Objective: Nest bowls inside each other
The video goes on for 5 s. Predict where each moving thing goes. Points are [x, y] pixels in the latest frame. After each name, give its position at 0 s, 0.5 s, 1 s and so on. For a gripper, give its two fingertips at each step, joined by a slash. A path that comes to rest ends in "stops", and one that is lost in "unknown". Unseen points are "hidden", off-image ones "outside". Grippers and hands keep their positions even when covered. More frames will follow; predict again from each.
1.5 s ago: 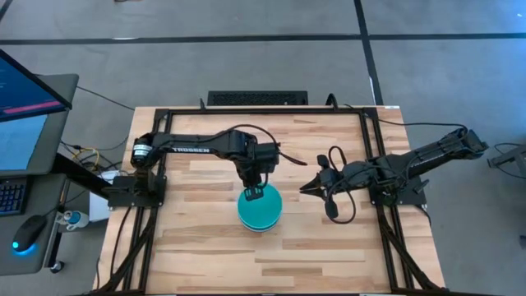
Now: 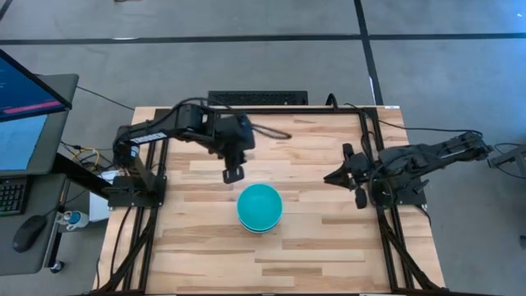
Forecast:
robot's left gripper: [245, 157]/[246, 162] [220, 155]/[222, 159] [208, 171]/[209, 174] [209, 176]/[209, 180] [206, 174]/[207, 177] stops
robot's right gripper: [323, 182]/[323, 179] [328, 180]/[328, 177] [325, 181]/[325, 178] [321, 177]/[322, 174] [326, 168]/[327, 165] [328, 166]/[329, 164] [332, 163]/[333, 161] [330, 166]/[332, 164] [329, 170]/[330, 168] [328, 175]/[329, 173] [328, 175]/[329, 173]

